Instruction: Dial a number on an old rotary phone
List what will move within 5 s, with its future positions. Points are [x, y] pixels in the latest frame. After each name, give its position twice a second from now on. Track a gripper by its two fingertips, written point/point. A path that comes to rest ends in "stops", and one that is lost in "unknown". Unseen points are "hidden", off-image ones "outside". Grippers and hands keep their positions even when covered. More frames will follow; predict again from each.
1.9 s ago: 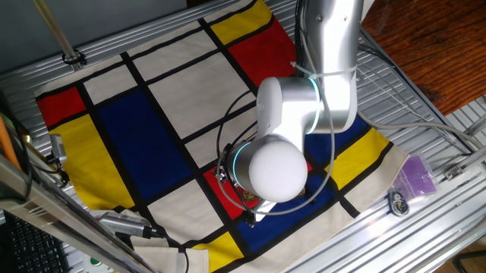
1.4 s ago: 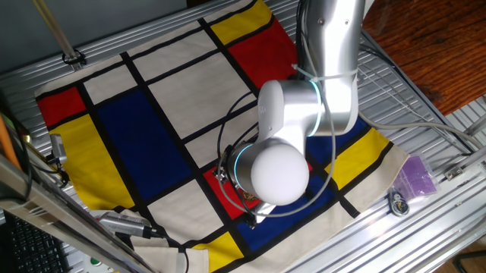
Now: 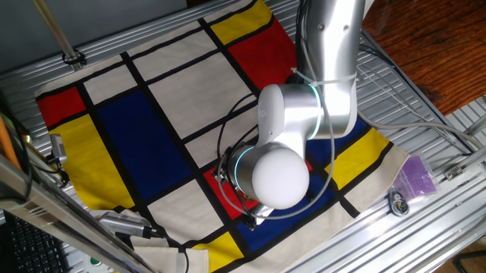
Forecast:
thin wooden stick: hidden hidden hidden hidden hidden hidden hidden [221, 158] [210, 141] [200, 130] [199, 131]
gripper: [226, 159]/[224, 161] [224, 159]/[223, 161] [224, 159]/[222, 161] [223, 159]/[221, 161] [222, 158]/[220, 160] [221, 158]/[220, 160] [219, 154]/[217, 156] [215, 147]/[213, 148] [206, 132]/[204, 133] [197, 121]/[195, 121] [196, 112]/[194, 113]

